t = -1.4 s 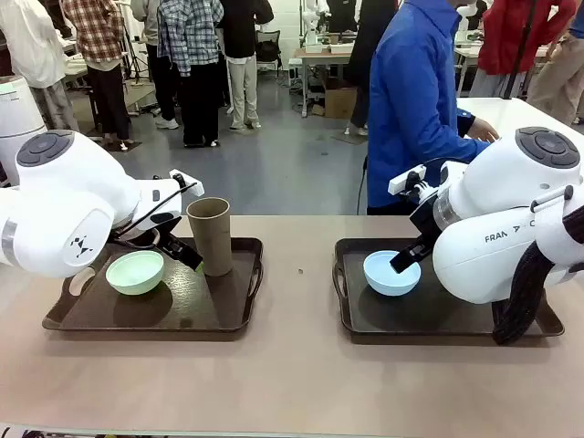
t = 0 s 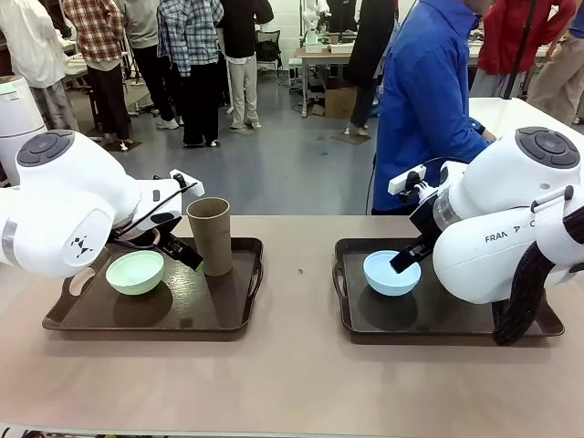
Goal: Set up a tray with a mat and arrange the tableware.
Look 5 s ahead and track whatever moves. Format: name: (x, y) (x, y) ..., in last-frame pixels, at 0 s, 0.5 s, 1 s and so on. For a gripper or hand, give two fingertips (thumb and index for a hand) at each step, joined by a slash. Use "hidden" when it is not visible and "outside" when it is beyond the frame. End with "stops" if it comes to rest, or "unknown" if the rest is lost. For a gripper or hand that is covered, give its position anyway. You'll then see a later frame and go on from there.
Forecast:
teal cloth mat: hidden hidden hidden hidden hidden (487, 127) (475, 131) (459, 137) (444, 143) (383, 151) (314, 162)
hand on the left: outside outside outside (525, 156)/(530, 163) (512, 141)/(518, 150) (500, 125)/(507, 136) (480, 126)/(484, 137) (457, 130)/(459, 141) (435, 134)/(434, 146) (367, 140)/(363, 150) (299, 146)/(293, 151)
hand on the right: (489, 141)/(499, 142) (490, 139)/(500, 140) (490, 136)/(501, 138) (489, 132)/(500, 135) (481, 123)/(493, 124) (473, 114)/(485, 113) (463, 117)/(474, 117) (452, 123)/(462, 124) (442, 129)/(450, 132) (392, 136)/(401, 141) (333, 149)/(341, 158)
robot's left gripper: (198, 267)/(170, 248) (194, 268)/(165, 249) (122, 262)/(87, 244) (106, 260)/(70, 243) (110, 261)/(75, 245) (17, 162)/(13, 188) outside outside outside stops
robot's right gripper: (427, 247)/(395, 268) (427, 243)/(395, 265) (523, 242)/(476, 264) (550, 250)/(497, 272) (539, 250)/(488, 270) outside outside outside outside outside outside

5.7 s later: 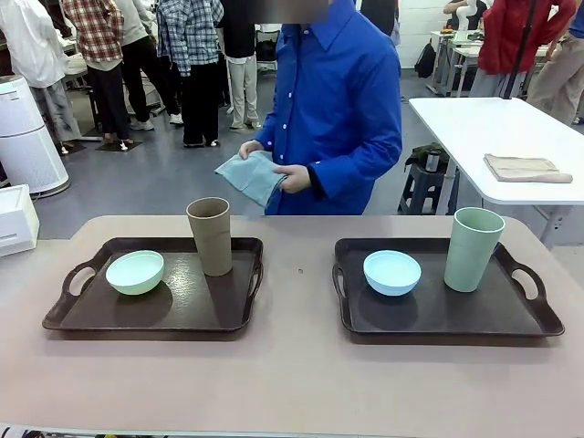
teal cloth mat: (251, 177) (214, 191) (184, 201) (171, 199) (157, 200) (152, 203) (164, 199) (179, 193) (186, 185) (189, 176) (193, 163)
hand on the left: (245, 158)/(248, 161) (200, 175)/(197, 178) (162, 189)/(154, 193) (148, 187)/(139, 191) (136, 185)/(127, 189) (132, 188)/(123, 192) (143, 185)/(133, 189) (157, 181)/(148, 185) (162, 171)/(153, 175) (164, 158)/(155, 163) (168, 151)/(158, 158)
hand on the right: (275, 171)/(278, 183) (240, 178)/(248, 189) (211, 183)/(223, 193) (197, 177)/(210, 189) (182, 176)/(196, 188) (179, 180)/(193, 190) (192, 178)/(205, 188) (210, 176)/(222, 186) (219, 170)/(230, 181) (223, 162)/(233, 174) (220, 138)/(229, 151)
robot's left gripper: outside outside outside outside outside outside outside outside outside (20, 171)/outside (21, 176)/outside
robot's right gripper: outside outside outside outside outside outside outside outside (574, 109)/(558, 86) (399, 152)/(377, 149) (382, 162)/(362, 157)

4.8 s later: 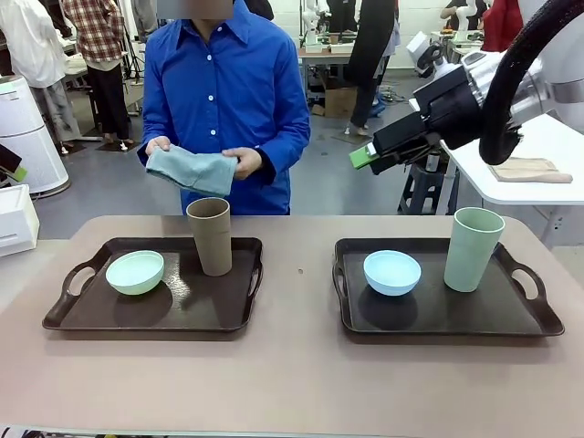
teal cloth mat: (192, 170) (195, 158) (199, 165) (207, 174) (199, 180) (197, 173) (206, 172) (199, 167) (191, 162) (186, 158) (191, 160)
hand on the left: (167, 150)/(157, 154) (171, 157)/(161, 165) (179, 167)/(172, 175) (186, 153)/(192, 161) (189, 145)/(203, 140) (194, 134)/(204, 132) (185, 133)/(194, 130) (168, 117)/(174, 113) (151, 101)/(155, 96) (143, 89)/(143, 84) (169, 102)/(173, 93)
hand on the right: (223, 152)/(234, 166) (217, 125)/(223, 137) (216, 133)/(214, 141) (212, 142)/(210, 150) (205, 144)/(210, 154) (206, 130)/(207, 146) (220, 131)/(223, 141) (232, 145)/(233, 154) (245, 159)/(244, 168) (253, 167)/(252, 177) (213, 118)/(214, 126)
robot's left gripper: (20, 177)/outside (22, 176)/outside (101, 220)/(64, 213) (99, 238)/(61, 238) (97, 238)/(58, 238) (97, 238)/(58, 238) (106, 251)/(68, 252) (109, 260)/(71, 262) (111, 265)/(73, 268) (111, 268)/(73, 270) (123, 267)/(87, 271)
robot's right gripper: (371, 170)/(352, 163) (386, 159)/(366, 155) (346, 194)/(337, 208) (280, 214)/(285, 230) (260, 213)/(263, 228) (258, 214)/(261, 229) (269, 222)/(268, 240) (247, 231)/(248, 250) (238, 223)/(237, 244) (223, 227)/(221, 247) (214, 231)/(213, 252)

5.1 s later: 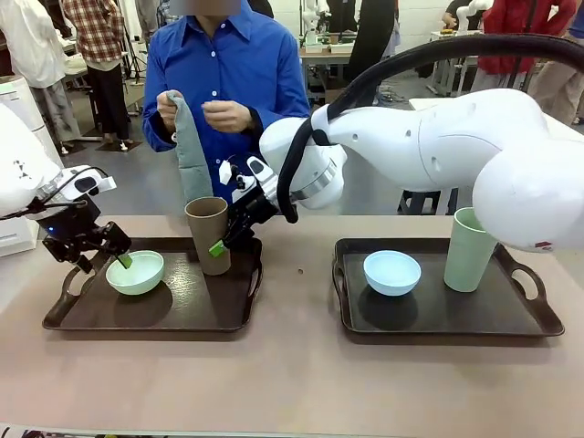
light green bowl: (135, 272) (135, 272) (136, 271) (137, 270) (128, 247) (111, 209) (101, 187) stops
tall brown cup: (209, 235) (203, 235) (204, 232) (206, 229) (200, 210) (187, 179) (180, 160) stops
teal cloth mat: (193, 160) (198, 162) (203, 162) (209, 162) (209, 167) (205, 174) (199, 185) (189, 202) (151, 236) (144, 281) (150, 303)
hand on the left: (174, 105)/(180, 96) (181, 109)/(190, 101) (183, 111)/(188, 105) (186, 114)/(187, 108) (174, 117)/(172, 116) (153, 122)/(149, 127) (121, 139)/(116, 149) (75, 177)/(69, 187) (31, 230)/(26, 242) (17, 291)/(15, 303) (69, 261)/(52, 268)
hand on the right: (203, 106)/(205, 114) (196, 106)/(196, 113) (201, 109)/(200, 115) (207, 111)/(204, 117) (225, 118)/(223, 125) (252, 129)/(252, 136) (265, 146)/(266, 154) (256, 175)/(255, 182) (251, 229)/(242, 241) (230, 281)/(224, 301) (260, 256)/(273, 268)
robot's left gripper: (127, 267)/(91, 271) (133, 270)/(106, 274) (129, 273)/(112, 275) (122, 272)/(116, 273) (115, 267)/(114, 267) (95, 212)/(93, 212) (76, 186)/(74, 186) stops
robot's right gripper: (212, 233)/(211, 253) (202, 236)/(203, 254) (201, 236)/(203, 254) (201, 243)/(201, 246) (210, 223)/(211, 240) (187, 192)/(186, 213) (189, 152)/(186, 178) (187, 161)/(184, 186) stops

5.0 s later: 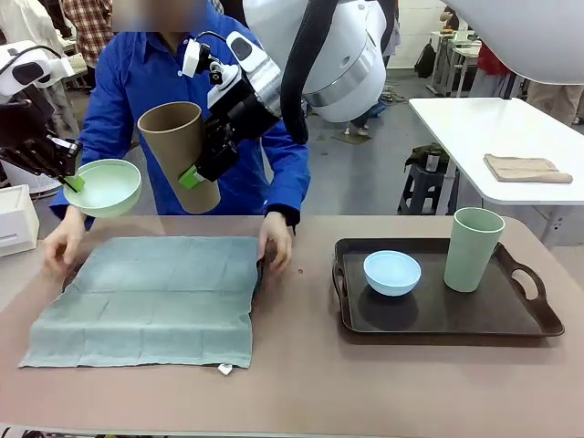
light green bowl: (102, 188) (102, 188) (102, 188) (102, 188) (107, 202) (123, 239) (134, 247) (145, 255) (148, 260) (152, 267) (153, 267)
tall brown cup: (180, 156) (180, 156) (180, 156) (180, 156) (193, 169) (201, 216) (203, 229) (204, 242) (209, 245) (213, 251) (216, 250)
hand on the left: (69, 261)/(52, 268) (107, 233)/(98, 239) (121, 221)/(115, 225) (146, 200)/(151, 209) (182, 195)/(183, 203) (177, 203)/(173, 212) (189, 200)/(185, 209) (201, 197)/(196, 206) (244, 184)/(241, 193) (300, 168)/(297, 178) (366, 163)/(361, 174)
hand on the right: (260, 256)/(273, 268) (256, 233)/(267, 240) (259, 219)/(266, 223) (260, 194)/(256, 202) (265, 198)/(261, 207) (257, 206)/(254, 213) outside outside outside outside (374, 151)/(383, 152)
robot's left gripper: (78, 187)/(76, 187) (78, 187)/(76, 187) (78, 187)/(76, 187) (78, 187)/(76, 187) (84, 205)/(82, 205) (102, 242)/(100, 242) (119, 248)/(118, 248) (125, 257)/(124, 257) (127, 262)/(126, 262) (148, 266)/(118, 267) (143, 271)/(121, 271)
robot's right gripper: (186, 158)/(183, 183) (186, 158)/(183, 183) (186, 158)/(183, 183) (186, 158)/(183, 183) (199, 173)/(197, 197) (200, 217)/(199, 239) (197, 234)/(196, 256) (204, 241)/(203, 263) (210, 243)/(209, 264) (210, 251)/(210, 273) (227, 250)/(224, 271)

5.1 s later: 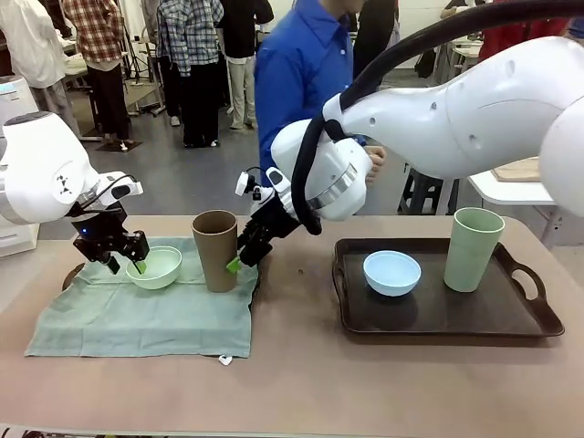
beige cloth mat: (526, 169) (526, 169) (526, 169) (526, 169) (527, 170) (527, 165) (527, 147) (518, 143) (488, 153) (441, 161) (413, 163)
hand on the left: (379, 162)/(374, 173) (440, 164)/(435, 173) (471, 165)/(467, 173) (520, 173)/(524, 179) (531, 167)/(537, 176) (530, 162)/(531, 173) (536, 143)/(537, 155) (520, 140)/(521, 149) (480, 147)/(479, 157) (430, 152)/(425, 165) (400, 156)/(394, 169)
hand on the right: (374, 151)/(383, 152) (422, 154)/(431, 155) (444, 151)/(454, 149) (488, 146)/(502, 142) (501, 148)/(510, 144) (511, 150)/(525, 150) (512, 130)/(527, 132) (509, 128)/(524, 129) (489, 137)/(502, 139) (448, 141)/(459, 146) (423, 143)/(433, 150)
robot's left gripper: (143, 271)/(117, 271) (129, 260)/(98, 260) (112, 231)/(80, 226) (122, 199)/(87, 191) (119, 209)/(85, 201) (119, 209)/(85, 201) (119, 209)/(86, 201) (118, 201)/(85, 197) (77, 142)/(66, 170) (24, 128)/(33, 172) (18, 145)/(24, 190)
robot's right gripper: (234, 249)/(229, 269) (271, 249)/(260, 265) (354, 209)/(325, 215) (435, 180)/(386, 193) (424, 182)/(379, 194) (424, 182)/(379, 194) (424, 182)/(379, 194) (427, 180)/(383, 188) (463, 179)/(445, 151) (500, 203)/(516, 160) (523, 209)/(537, 166)

